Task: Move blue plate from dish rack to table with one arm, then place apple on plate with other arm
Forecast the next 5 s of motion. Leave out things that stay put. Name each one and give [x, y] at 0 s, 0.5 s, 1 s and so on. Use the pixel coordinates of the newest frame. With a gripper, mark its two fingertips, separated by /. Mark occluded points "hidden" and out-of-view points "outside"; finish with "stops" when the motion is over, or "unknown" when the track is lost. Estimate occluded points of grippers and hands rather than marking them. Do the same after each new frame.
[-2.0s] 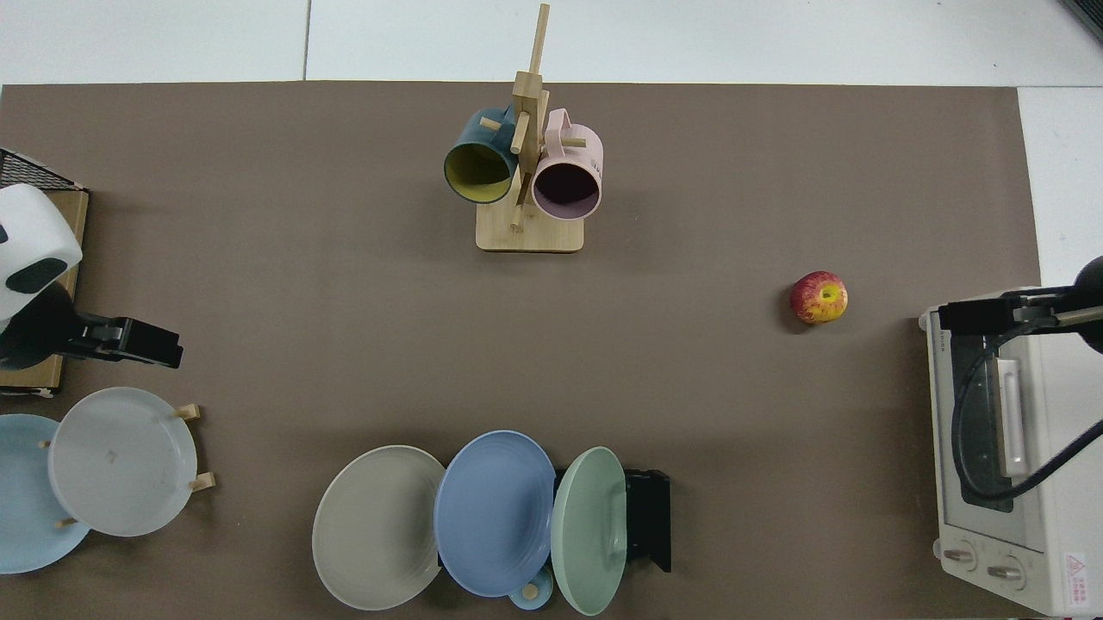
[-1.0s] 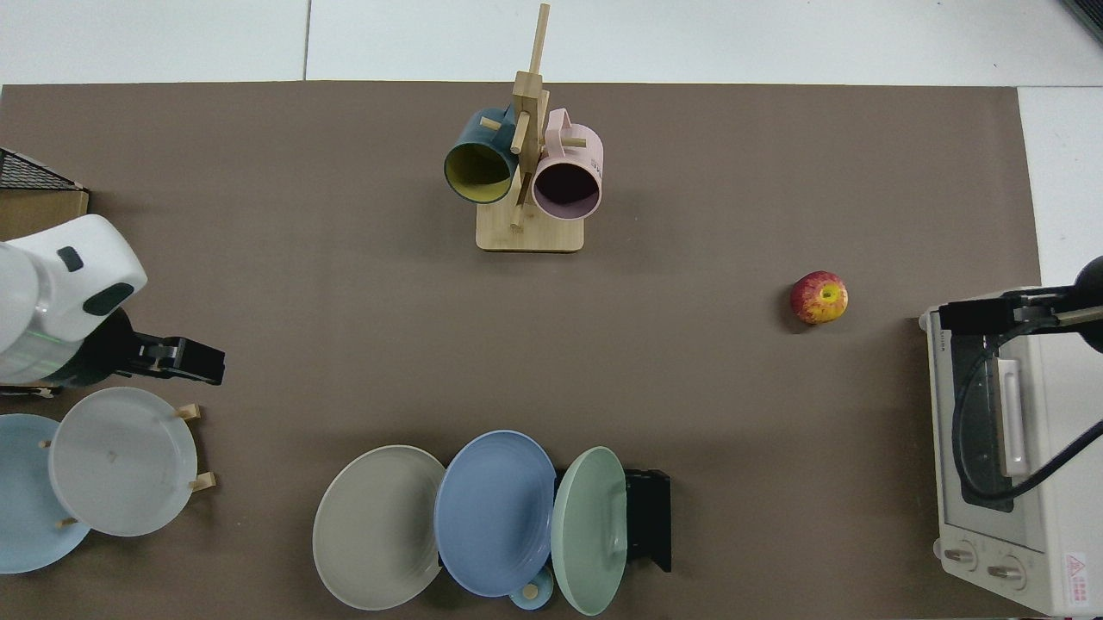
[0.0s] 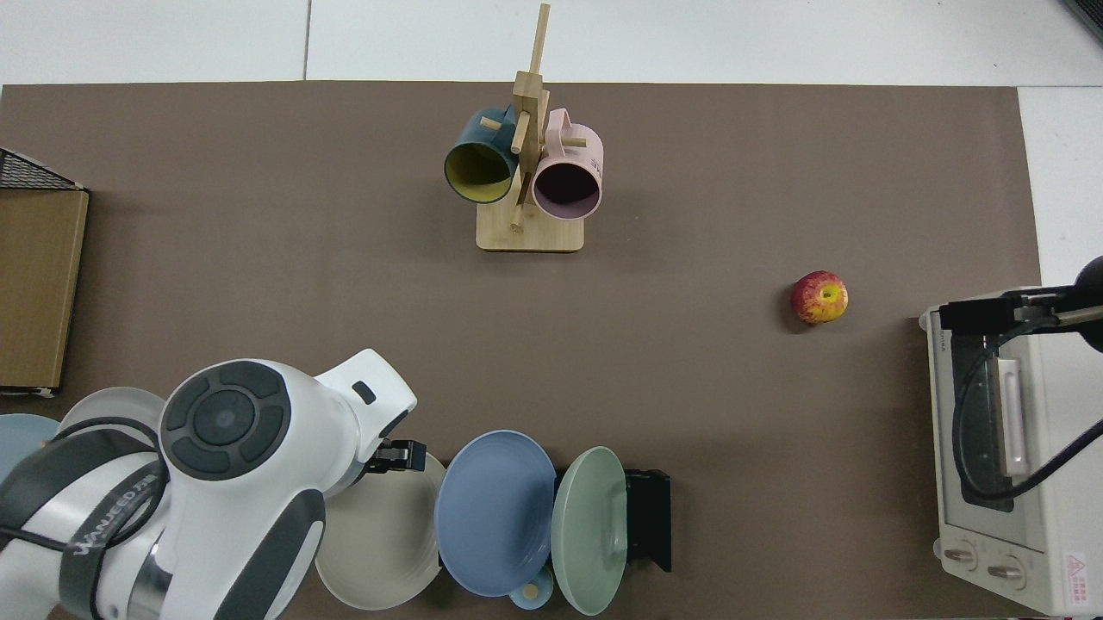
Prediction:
blue plate: [495, 513] [495, 513] [495, 513] [485, 518] [434, 468] [394, 381] [491, 357] [530, 362] [549, 371] stops
left gripper: [424, 460]/[424, 451] [474, 498]/[475, 489] [481, 511]/[482, 503] [469, 513]/[471, 506] [400, 461]/[402, 456] [329, 376]/[332, 372] [429, 350]/[432, 349] [470, 355]/[471, 353] [489, 363]/[491, 361] [453, 359]/[455, 353] [350, 331]/[353, 326]
right gripper: [943, 313]/[943, 324] [943, 313]/[943, 324] [943, 313]/[943, 324] [943, 313]/[943, 324] [943, 313]/[943, 324] [943, 313]/[943, 324] [939, 313]/[939, 324] [925, 319]/[925, 330] [874, 309]/[875, 321] [818, 297]/[822, 310] [797, 293]/[803, 310]

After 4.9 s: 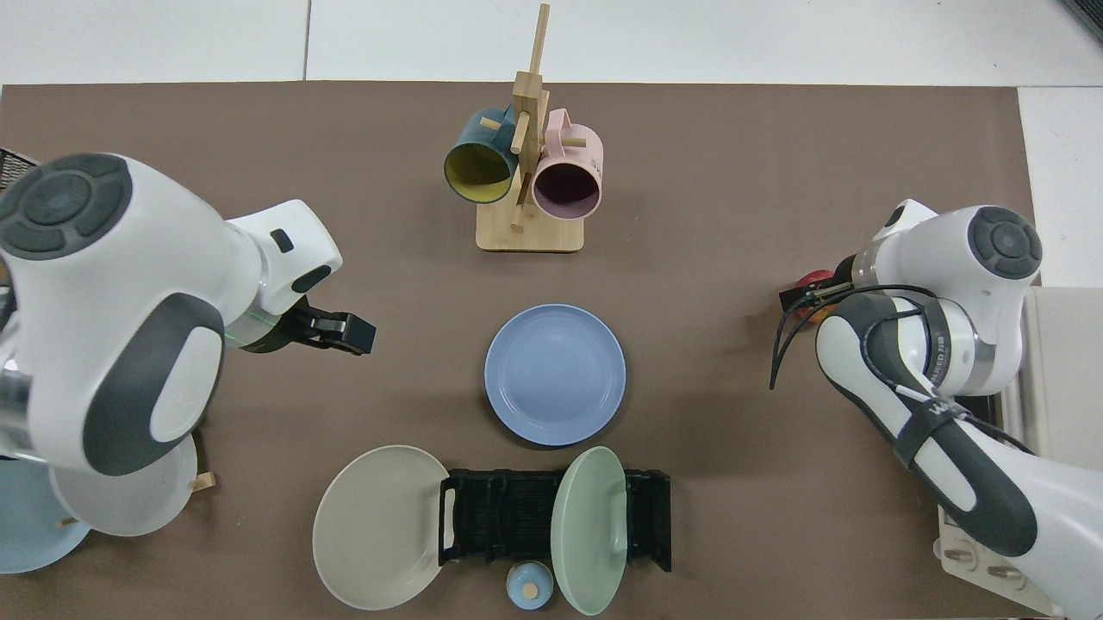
red-yellow apple: [819, 298] [819, 298] [819, 297] [825, 277] [793, 277] [653, 336] hidden hidden hidden [558, 384] [558, 384]
left gripper: [370, 339]/[374, 334] [249, 293]/[253, 290] [234, 302]/[237, 296] [194, 305]/[197, 298] [135, 308]/[133, 296] [146, 312]/[144, 298] stops
right gripper: [796, 293]/[803, 310] [798, 293]/[805, 310] [797, 292]/[803, 307] [799, 274]/[805, 289] [762, 274]/[769, 289] [612, 333]/[617, 347] [526, 375]/[529, 391] [529, 375]/[533, 391] [531, 375]/[534, 392] [525, 359]/[528, 377] [600, 314]/[604, 328]

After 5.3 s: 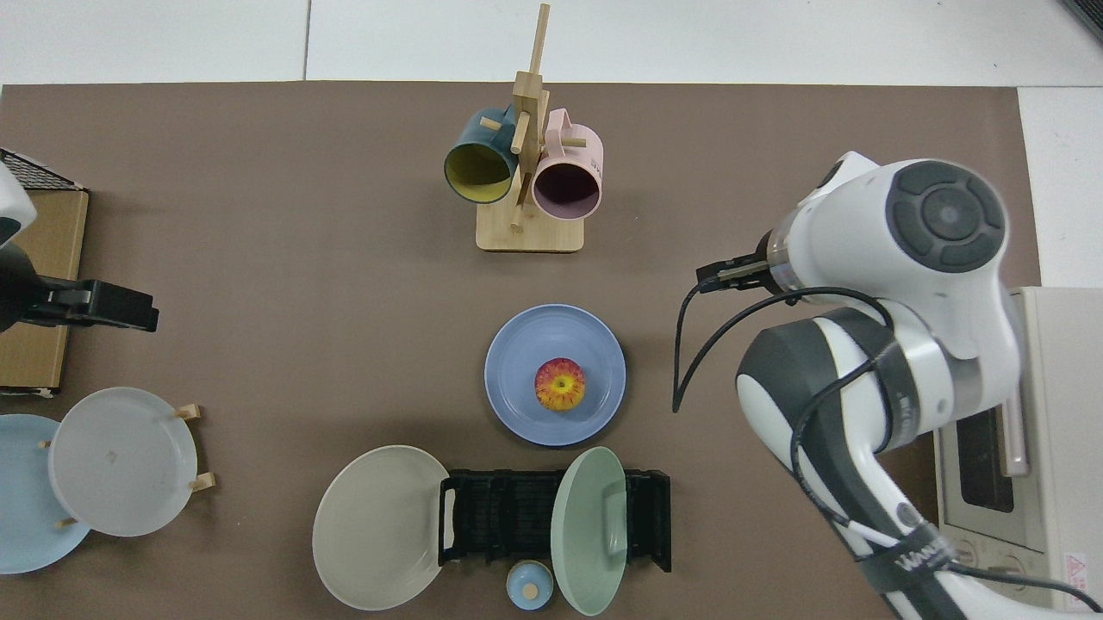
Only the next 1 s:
right gripper: [700, 274]/[703, 286] [802, 273]/[805, 287] [865, 273]/[867, 288]

